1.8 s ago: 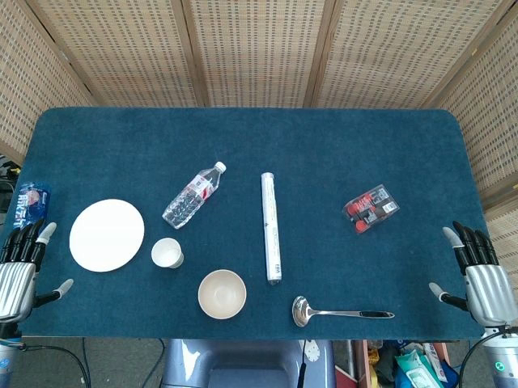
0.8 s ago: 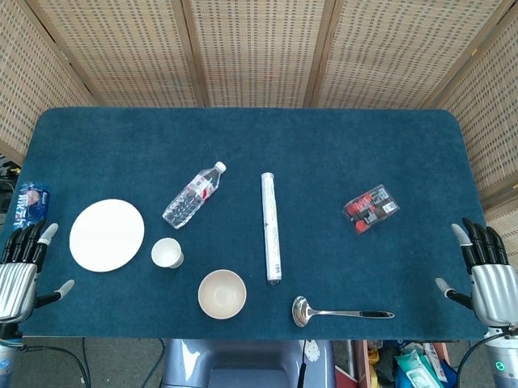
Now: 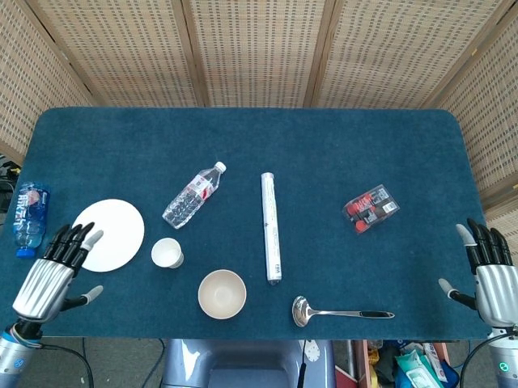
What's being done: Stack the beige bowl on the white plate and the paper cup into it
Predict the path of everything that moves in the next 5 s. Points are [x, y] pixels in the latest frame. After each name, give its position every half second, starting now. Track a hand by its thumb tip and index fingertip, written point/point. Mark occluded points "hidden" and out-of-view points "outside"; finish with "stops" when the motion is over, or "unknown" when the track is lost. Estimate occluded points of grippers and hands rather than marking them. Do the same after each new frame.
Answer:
beige bowl: [222, 294] [222, 294] [222, 294] [222, 294] [222, 294] [222, 294] [219, 285] [217, 270] [189, 238] [127, 211] [100, 223]
left robot hand: [101, 288]/[101, 232] [129, 299]/[147, 255] [155, 302]/[177, 271] [174, 302]/[193, 277] [185, 303]/[202, 282] [197, 306]/[213, 287] [201, 303]/[214, 289] [199, 291]/[208, 277] [169, 260]/[176, 247] [112, 237]/[115, 222] [88, 247]/[89, 232]
right robot hand: [440, 280]/[457, 226] [441, 280]/[459, 225] [444, 279]/[463, 224] [447, 278]/[468, 223] [448, 277]/[470, 222] [450, 277]/[473, 222] [451, 277]/[475, 222] [452, 277]/[476, 222] [452, 278]/[476, 223] [449, 279]/[471, 224] [446, 280]/[468, 224]

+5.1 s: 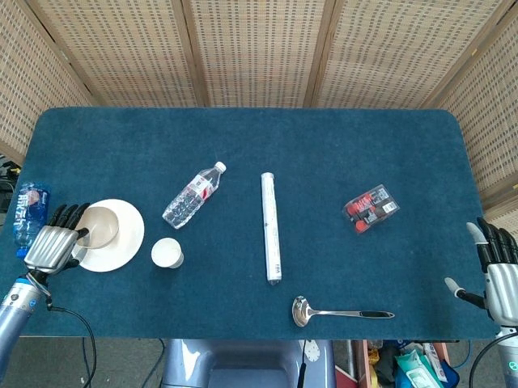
white paper cup: [168, 253] [168, 253] [168, 253] [168, 253] [168, 253] [168, 253] [167, 252] [165, 250] [150, 240] [98, 228] [71, 229]
left robot hand: [86, 250]/[87, 235] [90, 250]/[92, 233] [92, 254]/[96, 223] [111, 259]/[117, 230] [138, 266]/[146, 247] [150, 269]/[159, 254] [153, 267]/[160, 253] [155, 265]/[163, 251] [138, 259]/[144, 242] [90, 247]/[92, 228] [67, 247]/[67, 227]

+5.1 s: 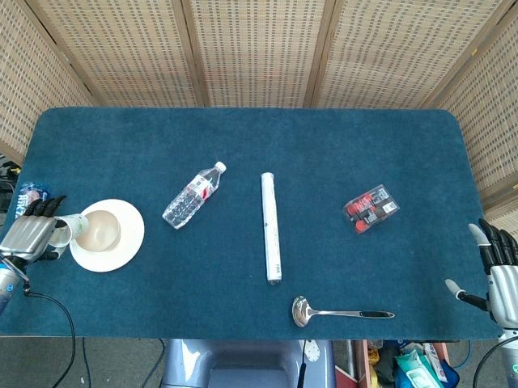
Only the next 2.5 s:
white paper cup: [67, 230] [89, 232] [93, 230] stops
left robot hand: [64, 247]/[64, 228] [83, 250]/[86, 230] [88, 252]/[93, 228] [91, 247]/[96, 212] [97, 257]/[96, 208] [104, 282]/[97, 230]

